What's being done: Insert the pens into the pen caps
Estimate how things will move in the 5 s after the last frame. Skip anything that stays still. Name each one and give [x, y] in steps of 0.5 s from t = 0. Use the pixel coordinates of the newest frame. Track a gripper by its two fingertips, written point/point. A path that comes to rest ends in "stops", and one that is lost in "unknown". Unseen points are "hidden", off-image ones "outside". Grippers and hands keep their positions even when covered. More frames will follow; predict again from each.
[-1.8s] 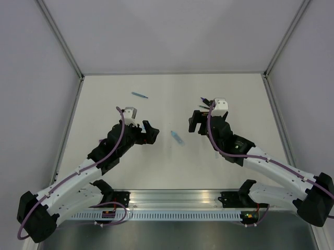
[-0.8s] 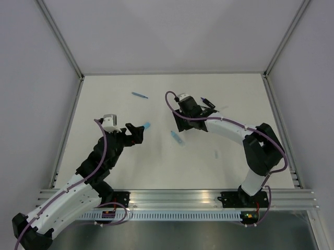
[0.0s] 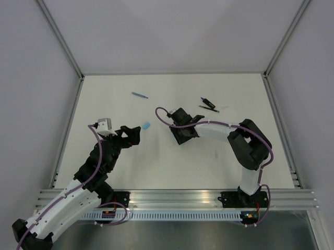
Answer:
light blue highlighter: [177, 138] hidden hidden hidden [159, 138] [160, 138] [160, 142] [161, 146] [171, 135] [186, 121] [199, 118]
robot's left gripper: [124, 129]/[139, 126] [131, 132]/[146, 130] [147, 136]/[159, 135] [150, 136]/[160, 135] [160, 138]/[164, 138] [164, 138]/[165, 138] [165, 142]/[165, 143] [167, 146]/[167, 147] [162, 134]/[168, 143] [153, 121]/[167, 122] [147, 116]/[160, 121]
robot's right gripper: [179, 142]/[184, 139] [183, 139]/[184, 139] [170, 138]/[172, 137] [162, 144]/[164, 143] [161, 145]/[162, 144] [158, 149]/[163, 144] [158, 155]/[159, 152] [158, 158]/[159, 156] [162, 155]/[162, 153] [183, 129]/[184, 128] [193, 126]/[194, 125]

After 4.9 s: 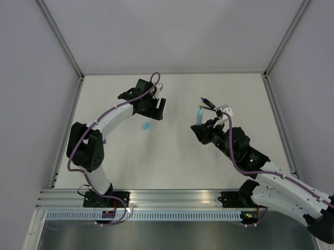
light blue highlighter: [199, 118] [199, 118] [199, 119] [199, 119] [198, 119] [191, 122] [183, 126] [180, 128] stops
light blue highlighter cap: [146, 126] [146, 126] [146, 126] [146, 126] [145, 126] [153, 118] [166, 110] [175, 112] [178, 115] [178, 120] [174, 116]
robot's left gripper: [149, 114]/[162, 118] [140, 121]/[151, 126] [140, 124]/[149, 129] [142, 123]/[149, 127] [144, 125]/[147, 126] [150, 123]/[153, 124] [171, 110]/[173, 109] [176, 109]/[178, 109] [178, 110]/[181, 109] [178, 117]/[181, 116] [174, 110]/[176, 110]
robot's right gripper: [192, 126]/[194, 125] [193, 126]/[195, 125] [191, 127]/[193, 127] [191, 128]/[193, 127] [191, 128]/[193, 127] [185, 130]/[187, 129] [178, 138]/[179, 137] [176, 138]/[178, 137] [176, 137]/[178, 136] stops

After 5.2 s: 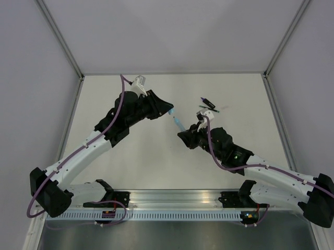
light blue highlighter cap: [171, 110] [171, 115] [173, 113] [175, 114] [176, 113] [177, 112] [177, 112] [176, 113] [175, 113] [177, 116] [180, 119]
robot's left gripper: [170, 106]/[172, 105] [170, 111]/[172, 110] [171, 110]/[173, 108] [174, 112]/[176, 111] [175, 116]/[177, 114] [176, 109]/[177, 107] [176, 110]/[177, 108] [174, 110]/[176, 108] [174, 109]/[175, 107] [176, 113]/[177, 111] [178, 116]/[180, 114]

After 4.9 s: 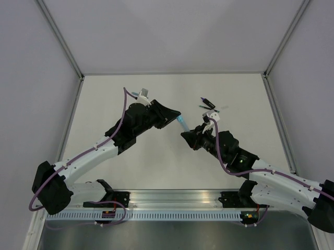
light blue highlighter: [184, 124] [186, 127] [187, 127] [187, 122] [184, 119] [189, 116] [193, 121] [188, 137] [186, 142] [186, 142] [181, 140]
light blue highlighter cap: [180, 118] [182, 120] [184, 121] [183, 114] [179, 111] [184, 106] [187, 110] [180, 127] [178, 133] [178, 132] [174, 130]
robot's left gripper: [178, 115]/[180, 113] [180, 118]/[182, 116] [182, 119]/[184, 117] [185, 118]/[187, 117] [185, 120]/[186, 119] [182, 135]/[190, 133] [161, 127]/[168, 133] [155, 116]/[158, 132] [174, 121]/[177, 134] [182, 125]/[183, 132] [184, 129]/[184, 132]
robot's right gripper: [182, 132]/[184, 132] [184, 133]/[186, 133] [186, 134]/[188, 133] [187, 129]/[188, 128] [184, 126]/[186, 125] [186, 122]/[187, 121] [187, 129]/[189, 127] [180, 146]/[180, 144] [180, 149]/[180, 147] [180, 149]/[180, 147] [177, 148]/[178, 146]

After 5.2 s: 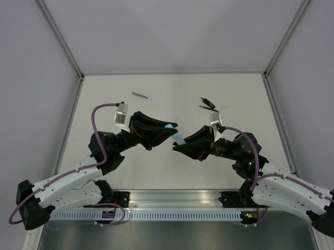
light blue highlighter: [177, 138] [172, 134] [173, 135] [173, 133] [172, 134] [161, 141] [163, 149] stops
light blue highlighter cap: [170, 129] [164, 126] [166, 127] [168, 125] [172, 124] [161, 132] [163, 140] stops
robot's left gripper: [179, 127]/[179, 129] [174, 122]/[174, 125] [175, 124]/[175, 127] [177, 121]/[178, 123] [181, 120]/[182, 121] [164, 131]/[165, 130] [162, 139]/[164, 138] [157, 132]/[167, 130] [154, 129]/[168, 128] [150, 128]/[163, 128] [146, 126]/[159, 125]
robot's right gripper: [173, 145]/[174, 143] [168, 141]/[168, 138] [168, 141]/[169, 139] [168, 141]/[168, 138] [177, 135]/[185, 124] [186, 127]/[197, 121] [189, 125]/[200, 120] [189, 124]/[200, 120] [207, 115]/[218, 115] [202, 98]/[212, 97] [205, 102]/[213, 99]

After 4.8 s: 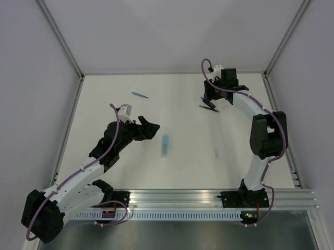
thin dark green pen: [209, 109] [209, 109] [209, 109] [209, 109] [206, 114] [197, 119] [186, 123] [172, 121] [168, 123] [165, 127] [164, 129]
robot's left gripper: [146, 126]/[158, 125] [148, 128]/[160, 127] [147, 127]/[160, 126] [147, 126]/[159, 126] [146, 125]/[158, 125] [146, 126]/[158, 126] [155, 131]/[166, 132] [167, 130]/[172, 135] [169, 131]/[172, 135] [171, 134]/[171, 134] [171, 135]/[171, 135]
robot's right gripper: [205, 97]/[214, 94] [207, 105]/[214, 102] [208, 111]/[216, 108] [208, 113]/[215, 109] [206, 116]/[209, 114] [194, 120]/[194, 120] [186, 118]/[186, 118] [172, 120]/[172, 120] [167, 123]/[167, 123] [164, 127]/[164, 127] [179, 118]/[187, 116]

